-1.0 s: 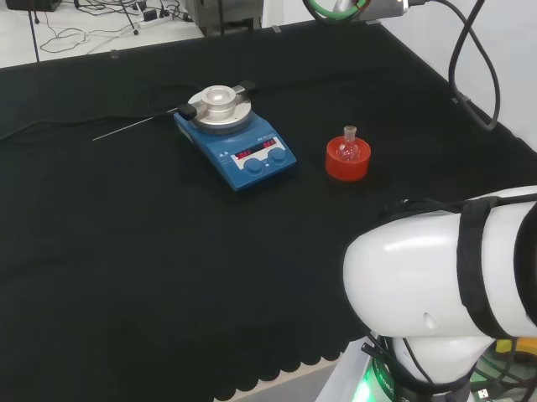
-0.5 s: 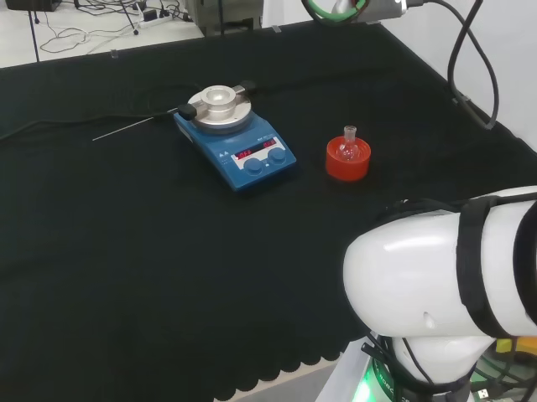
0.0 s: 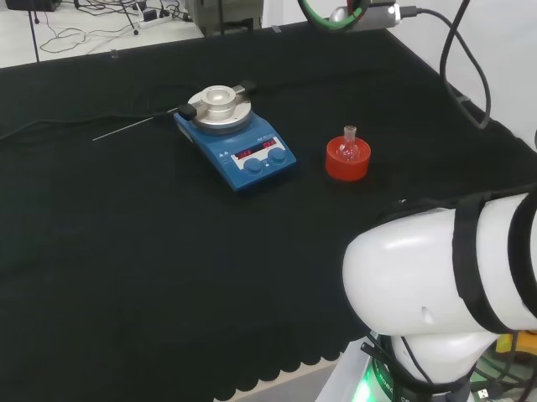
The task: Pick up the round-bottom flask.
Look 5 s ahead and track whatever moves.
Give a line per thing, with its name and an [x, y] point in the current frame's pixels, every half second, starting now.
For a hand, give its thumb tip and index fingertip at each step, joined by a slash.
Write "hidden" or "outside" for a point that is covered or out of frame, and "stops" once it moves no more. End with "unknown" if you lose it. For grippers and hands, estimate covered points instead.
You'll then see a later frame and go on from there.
white robot hand: outside [284, 11]/[305, 7] [302, 41]/[325, 36] [320, 71]/[345, 65] [335, 97]/[361, 91] [339, 111]/[364, 105] [342, 124]/[364, 118] [343, 134]/[362, 128] [341, 139]/[358, 132] stops

